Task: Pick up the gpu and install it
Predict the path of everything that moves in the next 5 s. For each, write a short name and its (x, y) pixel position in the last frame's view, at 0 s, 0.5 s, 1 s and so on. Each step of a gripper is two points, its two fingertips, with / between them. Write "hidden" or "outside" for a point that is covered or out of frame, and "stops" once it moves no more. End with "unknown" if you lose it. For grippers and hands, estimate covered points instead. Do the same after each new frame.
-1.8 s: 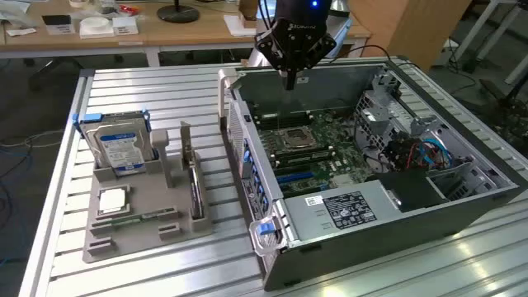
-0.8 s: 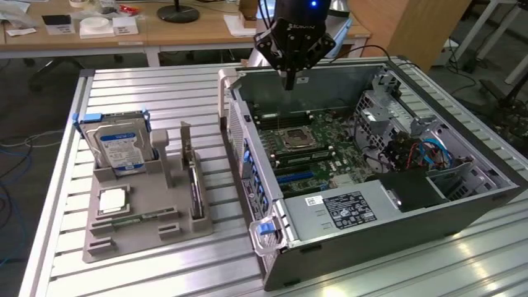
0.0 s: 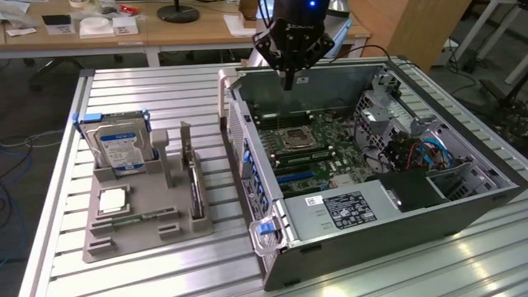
gripper: (285, 87)/(285, 87) (284, 87)/(284, 87) (281, 88)/(280, 88) (277, 88)/(276, 88) (273, 88)/(273, 88) (269, 89)/(269, 89) (266, 89)/(266, 89) (264, 89)/(264, 89) (262, 89)/(261, 89) (259, 89)/(259, 89) (256, 90)/(256, 90)

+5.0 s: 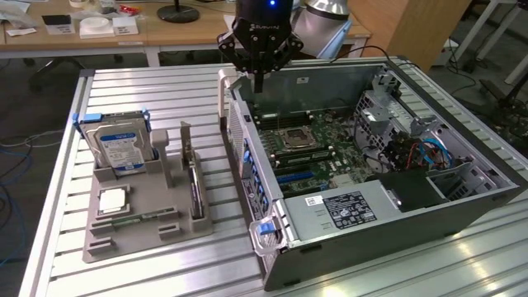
gripper: (256, 90)/(256, 90) (254, 90)/(253, 90) (251, 90)/(251, 90) (248, 90)/(248, 90) (246, 91)/(245, 91) (243, 91)/(243, 91) (240, 91)/(240, 91) (238, 91)/(238, 91) (237, 91)/(237, 91) stops

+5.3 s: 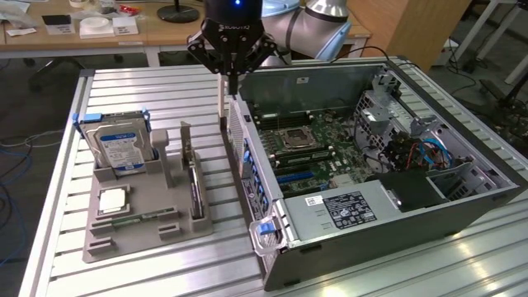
gripper: (232, 92)/(232, 92) (230, 92)/(230, 92) (228, 92)/(227, 92) (224, 93)/(224, 93) (219, 93)/(219, 93) (214, 93)/(213, 93) (208, 94)/(208, 94) (204, 94)/(203, 94) (202, 95)/(201, 95) (199, 95)/(199, 95) (194, 95)/(193, 95)

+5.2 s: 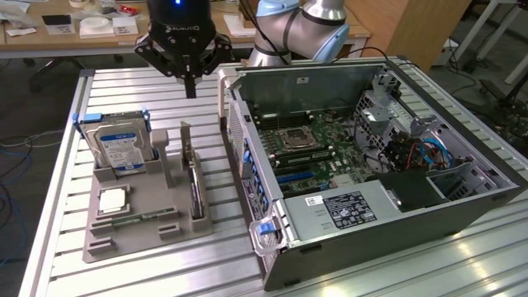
gripper: (191, 96)/(191, 96) (186, 96)/(186, 96) (186, 96)/(185, 96) (186, 99)/(185, 99) (186, 103)/(186, 103) (187, 108)/(186, 108) (187, 112)/(187, 112) (187, 114)/(187, 114) (184, 116)/(184, 116) stops

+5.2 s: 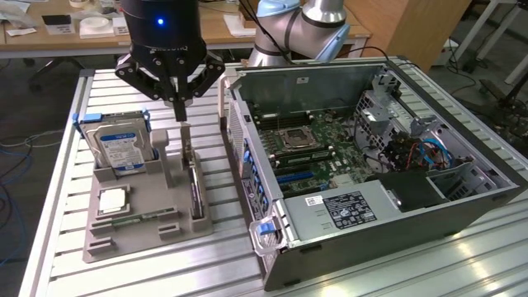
gripper: (182, 118)/(181, 118) (182, 119)/(181, 119) (182, 119)/(181, 119) (181, 119)/(181, 119) (181, 119)/(181, 119) (181, 119)/(181, 119) (188, 119)/(174, 120) (192, 118)/(170, 119) (193, 119)/(170, 120) (193, 123)/(171, 125) (193, 124)/(171, 125)

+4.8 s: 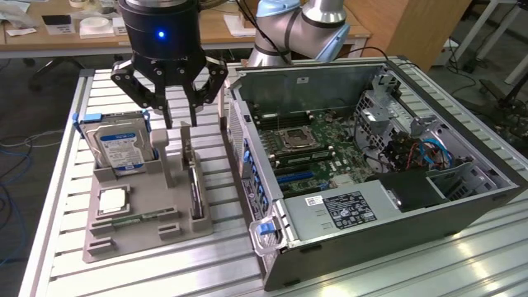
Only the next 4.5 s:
gripper: (193, 123)/(171, 125) (193, 125)/(171, 126) (193, 126)/(171, 128) (192, 127)/(170, 129) (191, 129)/(169, 131) (191, 130)/(169, 131) (191, 130)/(169, 132) (191, 132)/(170, 134) stops

